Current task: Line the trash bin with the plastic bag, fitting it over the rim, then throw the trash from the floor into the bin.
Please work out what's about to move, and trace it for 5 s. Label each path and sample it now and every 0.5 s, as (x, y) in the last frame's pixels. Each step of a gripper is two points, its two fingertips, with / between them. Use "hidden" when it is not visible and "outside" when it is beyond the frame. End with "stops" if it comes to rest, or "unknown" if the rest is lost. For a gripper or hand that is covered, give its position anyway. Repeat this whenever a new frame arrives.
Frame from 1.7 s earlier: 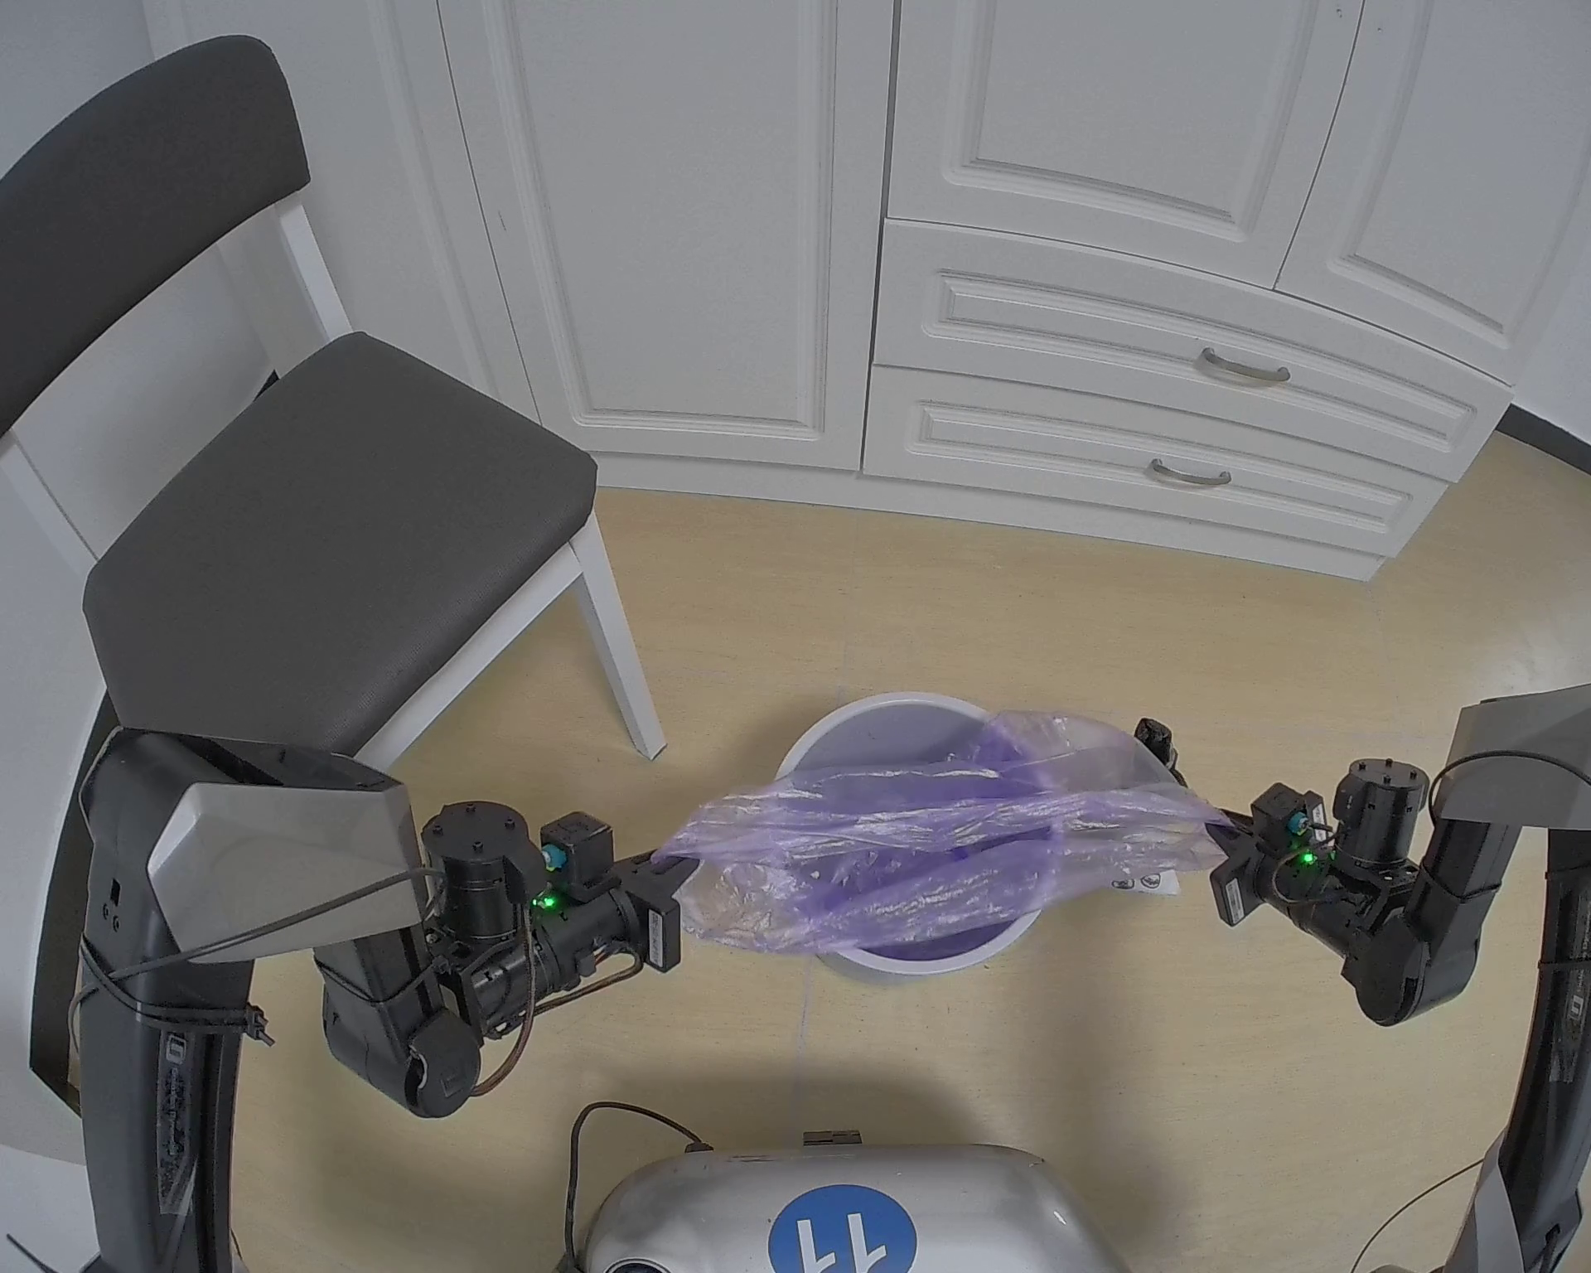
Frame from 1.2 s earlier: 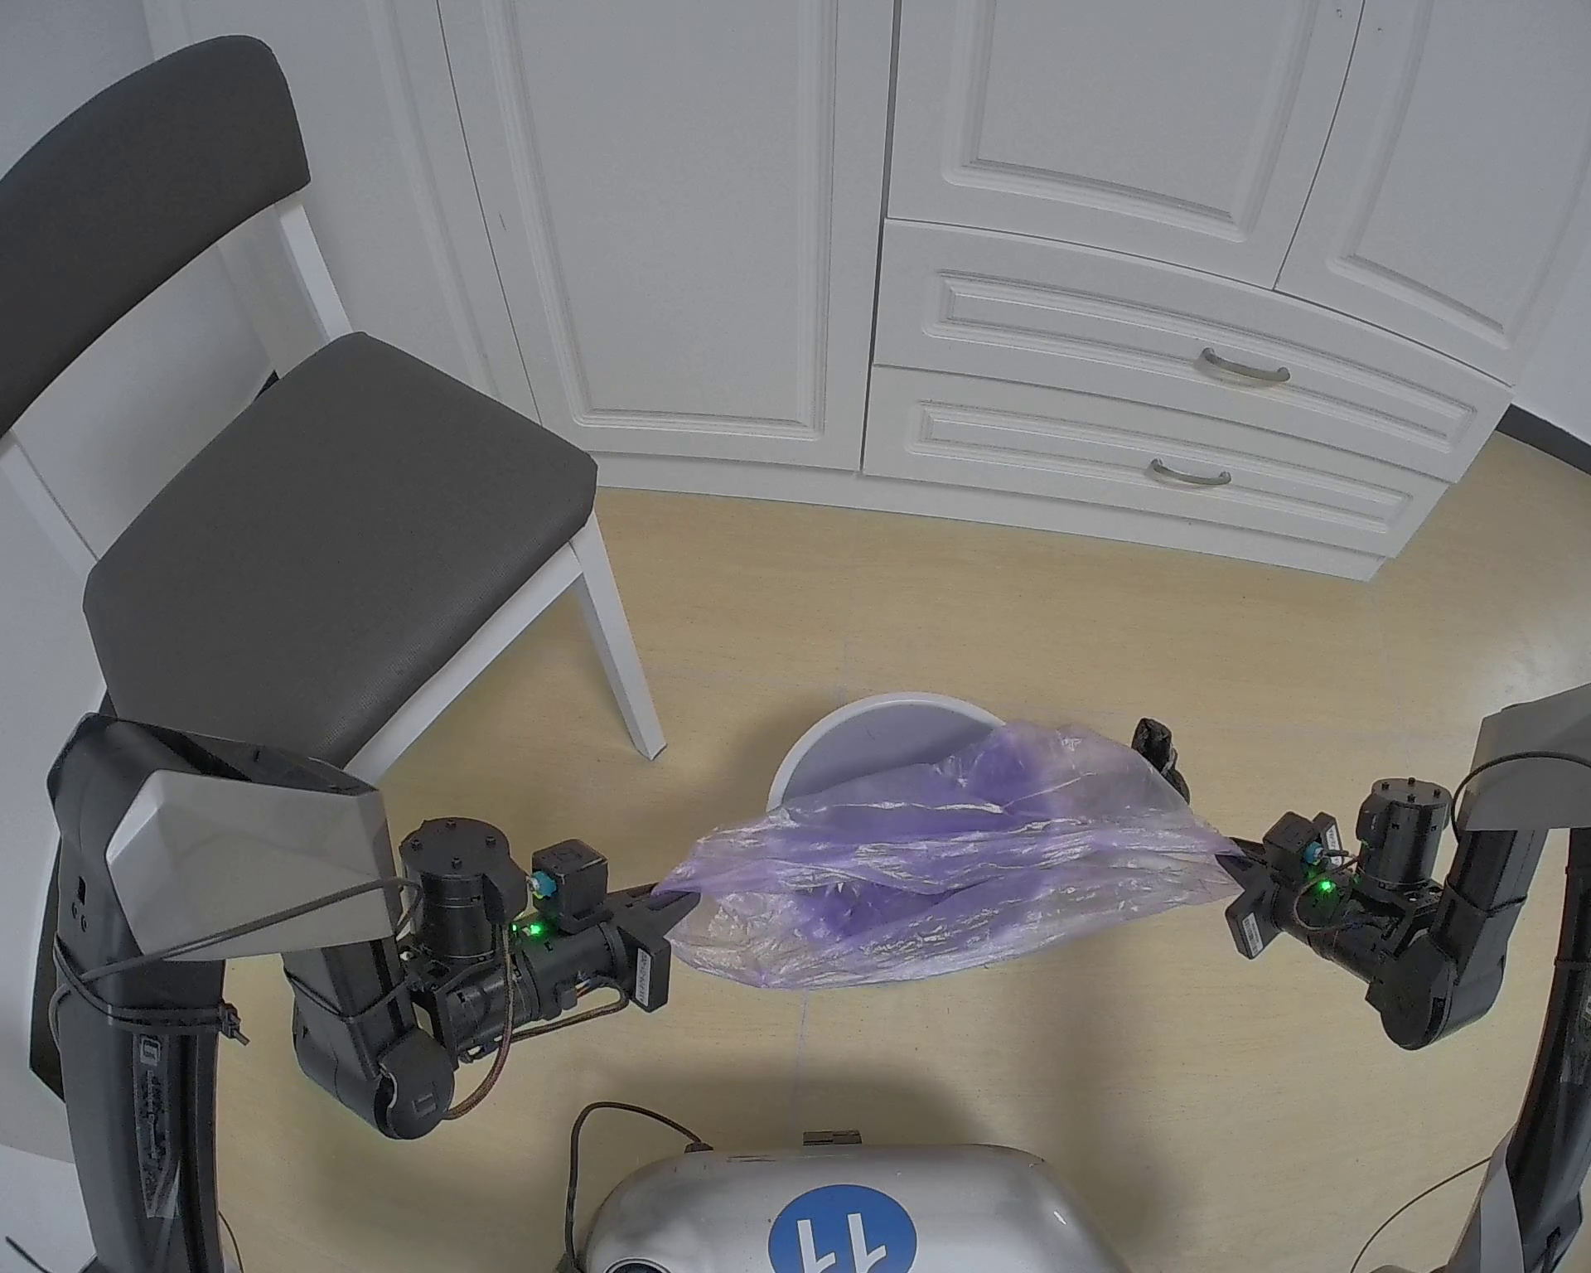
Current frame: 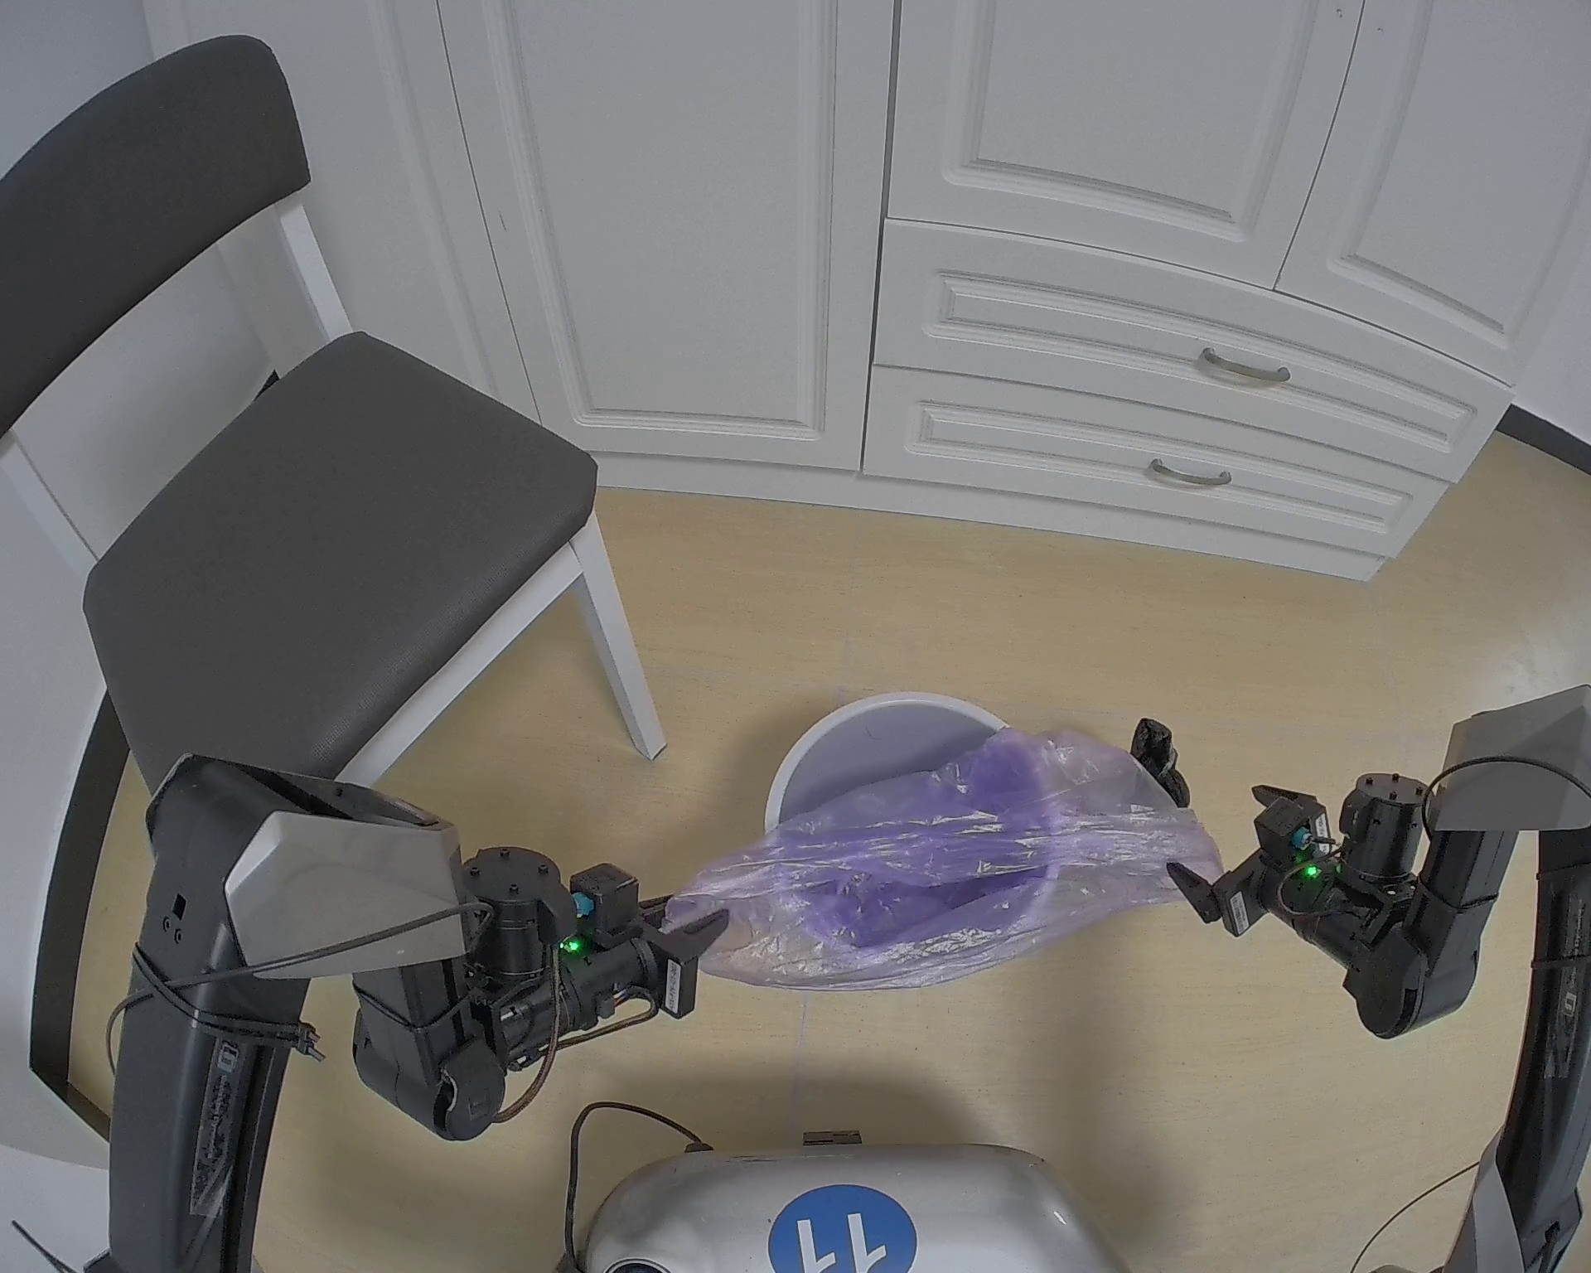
purple plastic bag: (942, 863) (942, 863) (942, 863) (941, 855) (940, 847) (940, 848) (942, 883) (934, 926) (932, 940) stops
round lavender trash bin: (907, 835) (907, 835) (907, 835) (906, 829) (906, 823) (906, 824) (909, 856) (898, 914) (895, 935) stops
grey and white chair: (311, 510) (311, 510) (311, 510) (312, 506) (314, 503) (315, 504) (309, 523) (334, 589) (343, 614) stops
robot's left gripper: (694, 899)/(723, 915) (648, 861)/(749, 919) (632, 819)/(740, 879) (580, 734)/(700, 811) (516, 738)/(643, 848) (414, 716)/(555, 795) (375, 717)/(488, 843) (358, 647)/(475, 772) (431, 657)/(563, 780) (606, 762)/(754, 832) (649, 873)/(779, 929)
robot's right gripper: (1175, 864)/(1255, 796) (1196, 850)/(1274, 778) (1206, 834)/(1285, 761) (1210, 826)/(1290, 757) (1217, 800)/(1299, 734) (1224, 788)/(1306, 722) (1232, 779)/(1314, 714) (1238, 769)/(1320, 704) (1234, 762)/(1315, 698) (1180, 795)/(1258, 745) (1137, 805)/(1221, 767)

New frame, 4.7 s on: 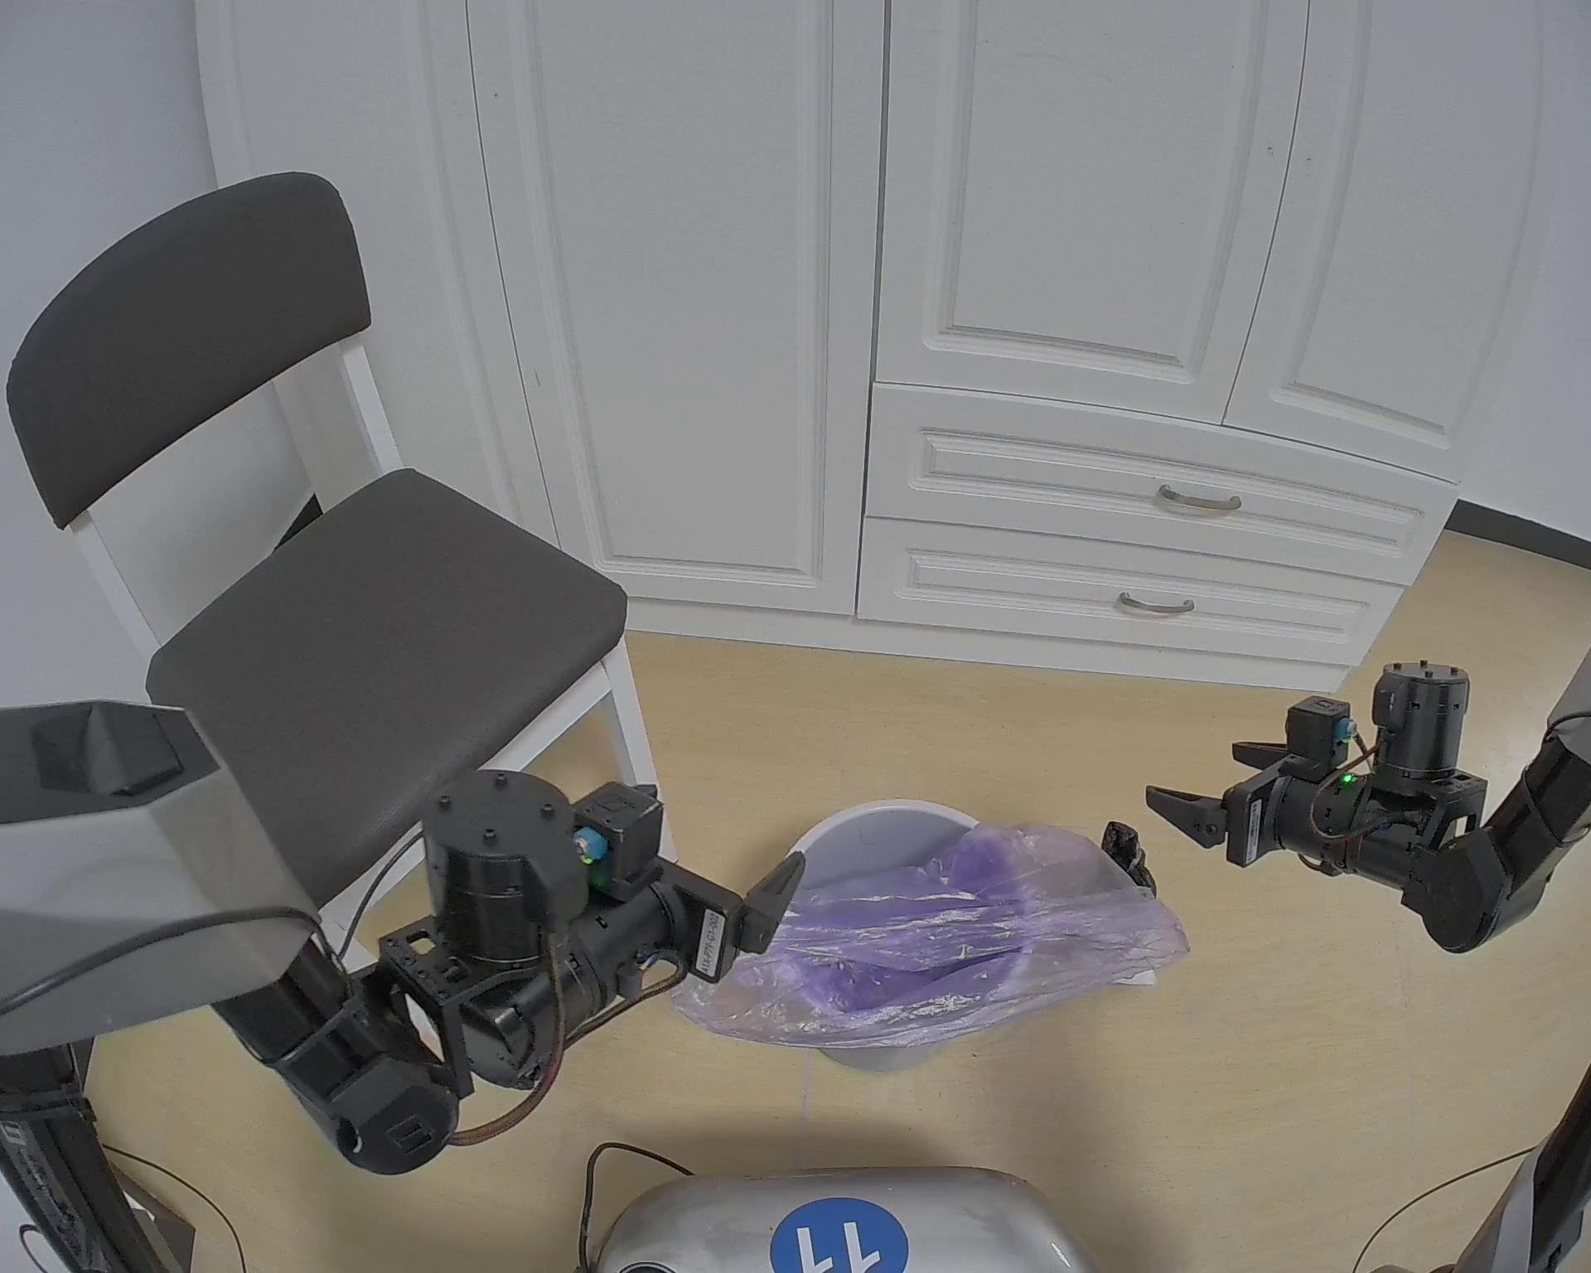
purple plastic bag: (932, 940) (932, 940) (933, 934) (936, 923) (938, 913) (940, 903) (942, 892) stops
round lavender trash bin: (895, 935) (895, 935) (897, 926) (901, 911) (904, 896) (908, 881) (912, 866) stops
grey and white chair: (343, 614) (343, 614) (339, 603) (331, 585) (324, 567) (317, 549) (310, 531) stops
robot's left gripper: (652, 795)/(792, 857) (642, 900)/(774, 952) (636, 908)/(773, 959) (676, 845)/(803, 914) (658, 902)/(777, 975) (589, 837)/(720, 927) (584, 881)/(714, 957) (549, 940)/(686, 1006) (634, 865)/(764, 940) (577, 806)/(707, 866) (357, 749)/(483, 773)
robot's right gripper: (1153, 794)/(1235, 753) (1132, 828)/(1217, 791) (1128, 836)/(1214, 799) (1134, 828)/(1221, 792) (1140, 821)/(1227, 785) (1140, 819)/(1227, 783) (1136, 815)/(1225, 781) (1126, 812)/(1217, 779) (1094, 854)/(1186, 796) (1073, 882)/(1150, 771) (1055, 970)/(1111, 855)

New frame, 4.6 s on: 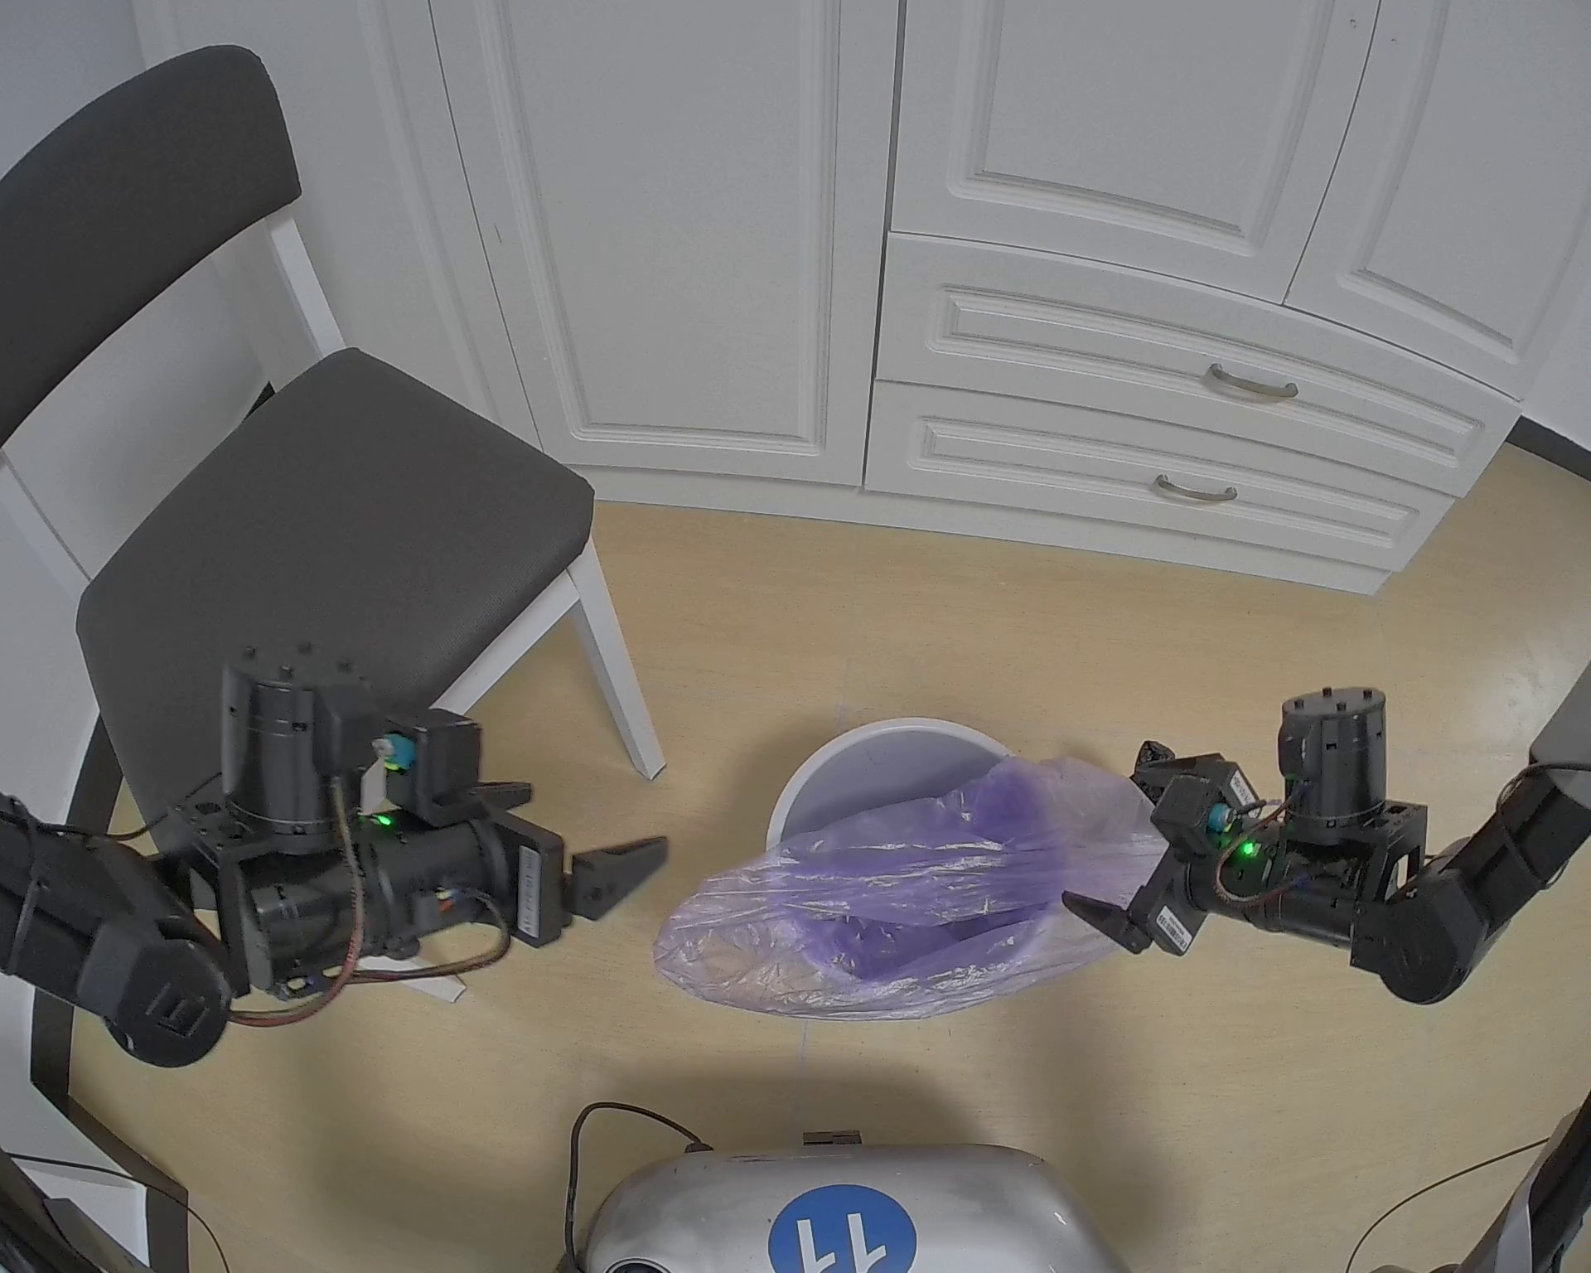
purple plastic bag: (942, 890) (930, 887) (916, 875) (911, 872) (910, 875) (911, 881) (913, 884) (914, 880) (915, 875) (920, 848) (878, 883)
robot's left gripper: (525, 791)/(656, 841) (349, 746)/(475, 769) (344, 738)/(469, 760) (327, 730)/(451, 749) (316, 727)/(440, 745) (295, 714)/(417, 728) (283, 721)/(403, 733) (279, 724)/(399, 736) (270, 722)/(389, 733) (269, 720)/(388, 730) (284, 719)/(407, 736)
robot's right gripper: (1072, 898)/(1142, 781) (1043, 954)/(1102, 841) (1017, 900)/(1084, 798) (1023, 841)/(1102, 743) (981, 959)/(1043, 850) (973, 925)/(1048, 811) (950, 915)/(1024, 811) (969, 868)/(989, 845) (983, 794)/(988, 790) (937, 712)/(943, 710) (927, 847)/(933, 845)

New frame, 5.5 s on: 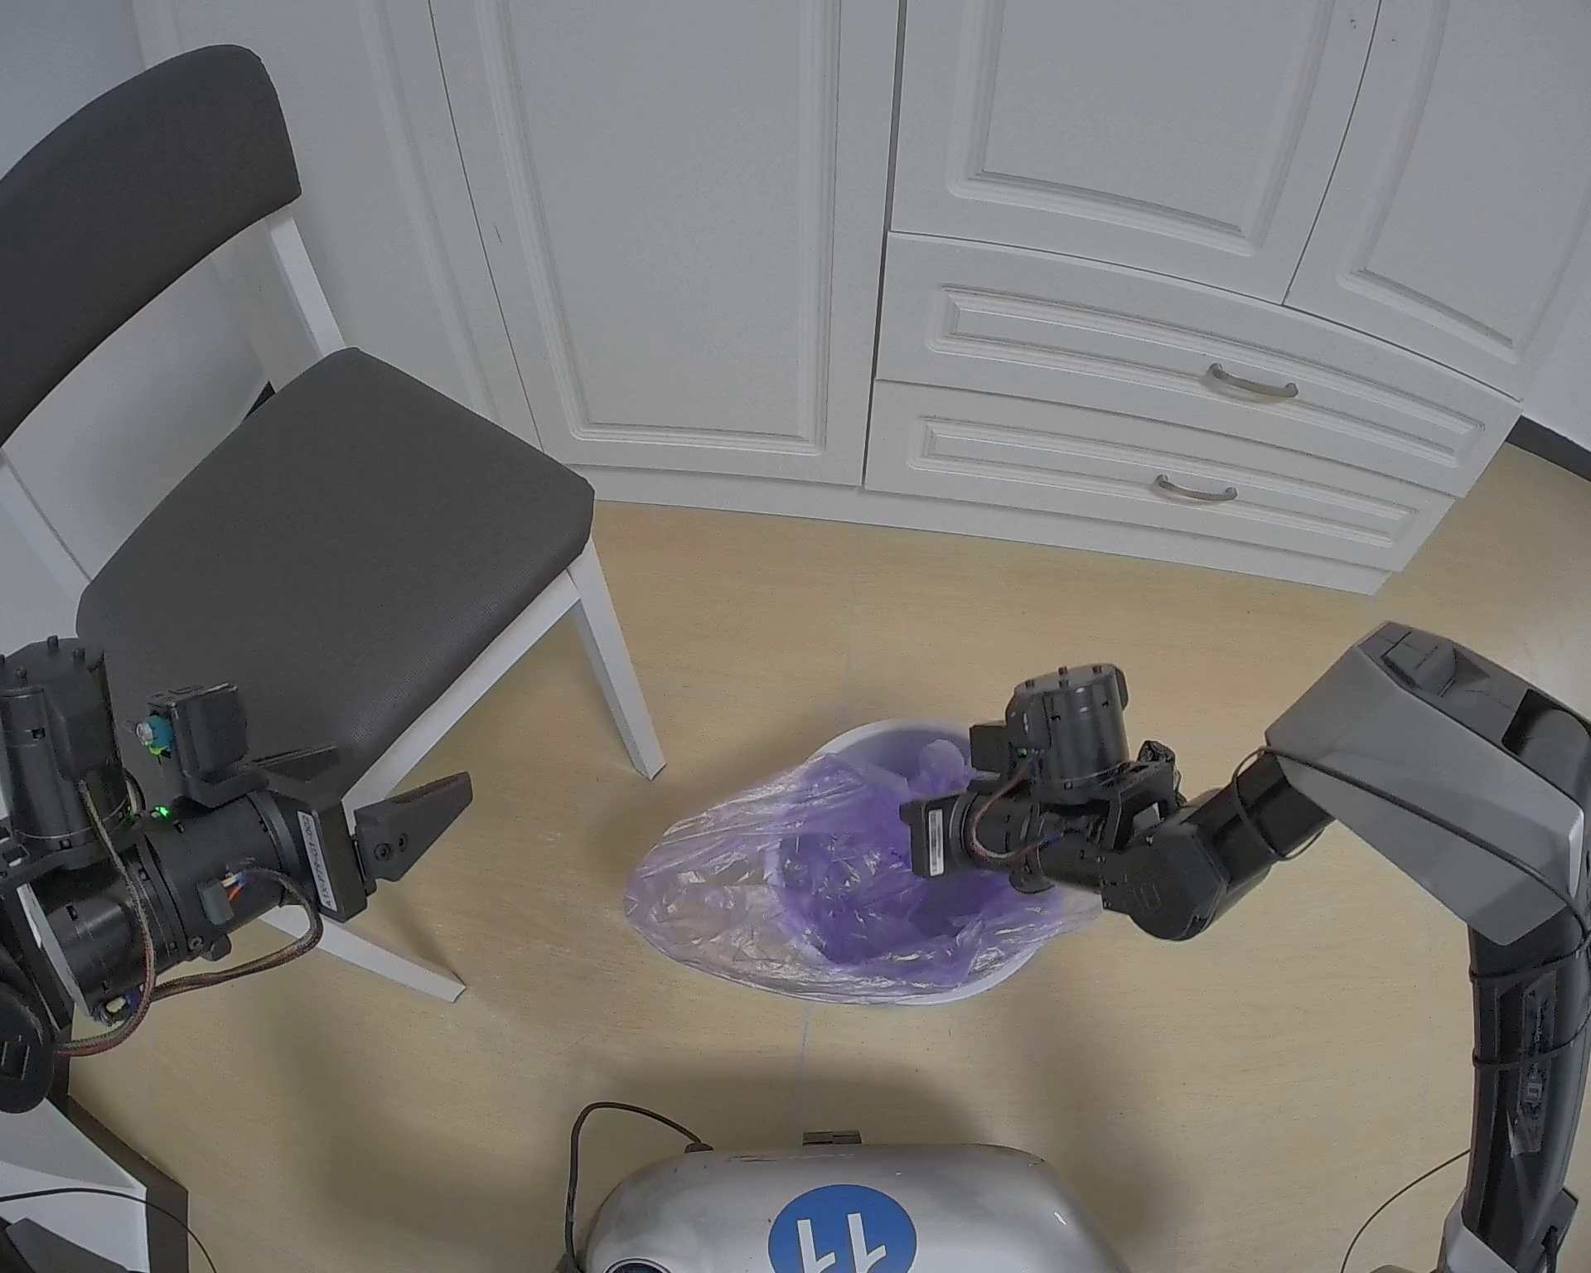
purple plastic bag: (873, 873) (883, 845) (897, 836) (908, 852) (900, 848) (900, 848) (892, 808) (892, 793) (896, 790) stops
robot's left gripper: (337, 753)/(463, 781) (413, 746)/(542, 768) (521, 770)/(645, 797) (640, 796)/(764, 839) (621, 818)/(736, 888) (610, 814)/(719, 875) (608, 755)/(724, 789) (604, 720)/(722, 741) (622, 717)/(741, 738) (623, 692)/(738, 698) (637, 716)/(746, 716)
robot's right gripper: (906, 810)/(911, 809) (901, 668)/(906, 671) (850, 662)/(918, 702) (895, 693)/(1009, 686) (1015, 782)/(1114, 698) (1036, 841)/(1125, 760) (1051, 707)/(1151, 653) (1039, 662)/(1143, 622) (1041, 661)/(1148, 625) (1046, 628)/(1150, 606) (1026, 670)/(1122, 662)

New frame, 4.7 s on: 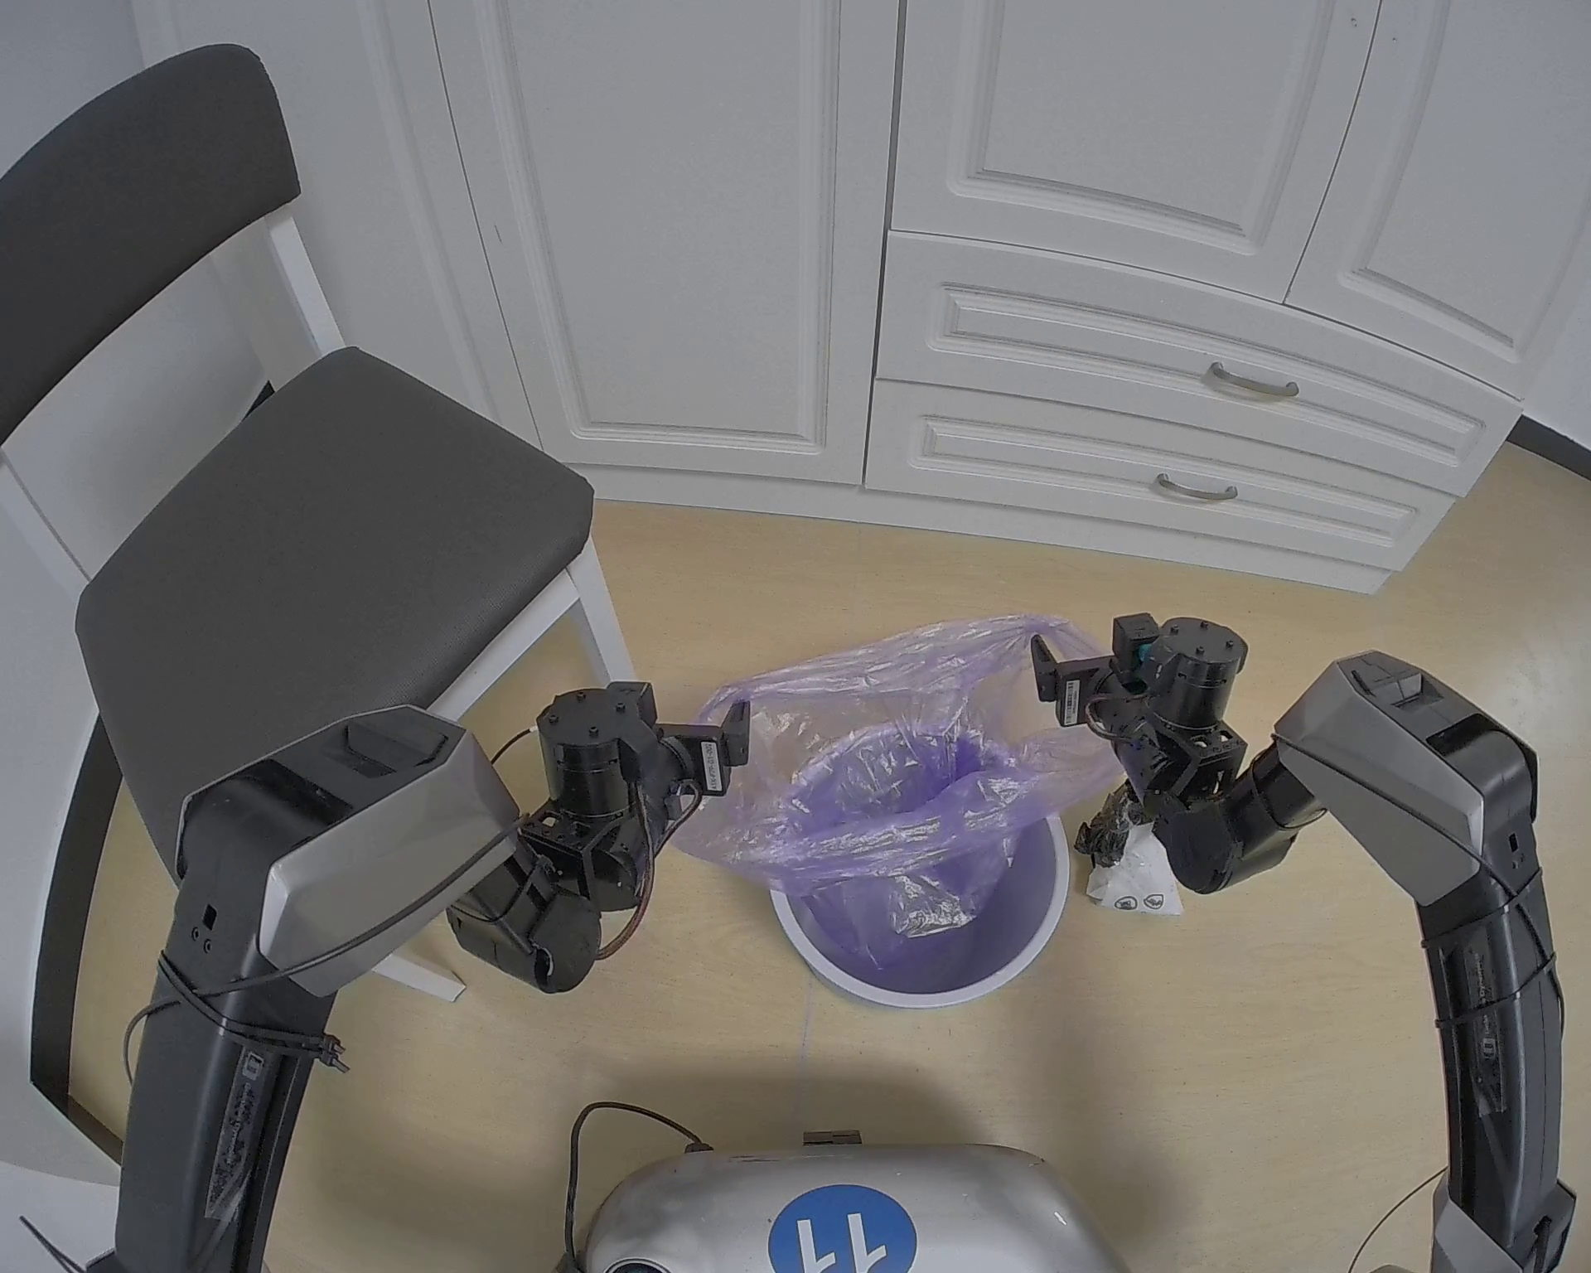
purple plastic bag: (900, 768) (896, 789) (896, 806) (896, 823) (898, 858) (884, 868) (837, 866) (821, 844) (848, 806) stops
round lavender trash bin: (920, 865) (920, 865) (920, 865) (912, 873) (899, 891) (880, 897) (841, 898) (837, 876) (865, 835) stops
robot's left gripper: (625, 696)/(738, 699) (642, 748)/(748, 747) (629, 777)/(736, 780) (620, 823)/(732, 855) (626, 897)/(731, 951) (619, 896)/(723, 949) (569, 838)/(675, 882) (561, 820)/(669, 865) (566, 816)/(674, 861) (568, 810)/(678, 855) (569, 769)/(670, 820)
robot's right gripper: (1040, 643)/(1140, 627) (1024, 689)/(1118, 681) (1027, 704)/(1122, 695) (1053, 773)/(1149, 738) (1057, 869)/(1142, 806) (1035, 900)/(1118, 834) (954, 825)/(1050, 791) (926, 751)/(1022, 744) (993, 660)/(1082, 674) (993, 679)/(1093, 685) (936, 741)/(1053, 711)

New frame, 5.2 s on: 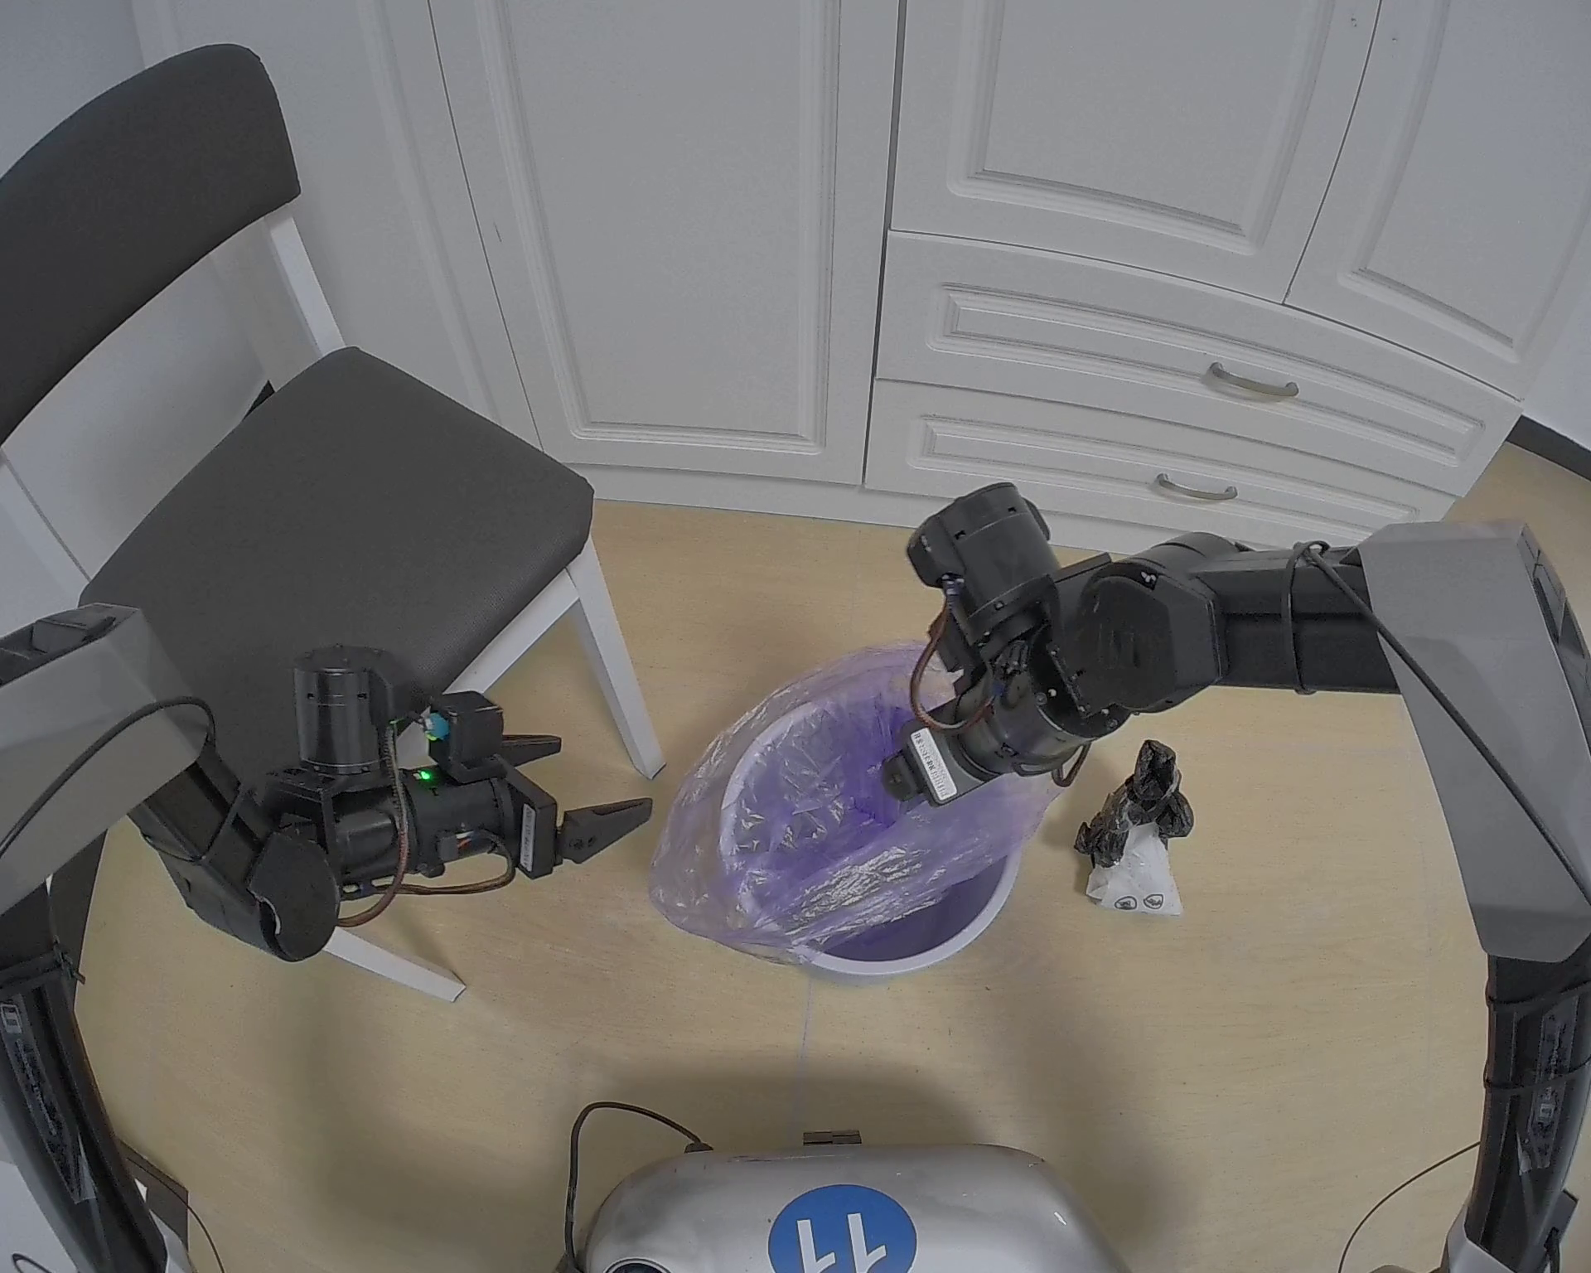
purple plastic bag: (855, 806) (855, 806) (855, 806) (855, 801) (855, 810) (857, 835) (860, 850) (843, 811) stops
round lavender trash bin: (870, 835) (870, 835) (870, 835) (870, 835) (870, 835) (870, 835) (870, 835) (853, 806) stops
robot's left gripper: (553, 744)/(641, 801) (503, 721)/(580, 780) (513, 733)/(588, 794) (603, 798)/(678, 875) (588, 792)/(663, 867) (585, 790)/(660, 864) (589, 793)/(663, 866) (590, 792)/(664, 865) (593, 797)/(668, 870) stops
robot's right gripper: (895, 781)/(1012, 720) (903, 871)/(954, 748) (894, 885)/(938, 772) (896, 888)/(934, 793) (929, 876)/(931, 870) (926, 967)/(927, 960) (912, 1038)/(913, 1032) (885, 959)/(888, 954) (857, 973)/(860, 968) (859, 1018)/(865, 1002) (884, 1106)/(923, 997)

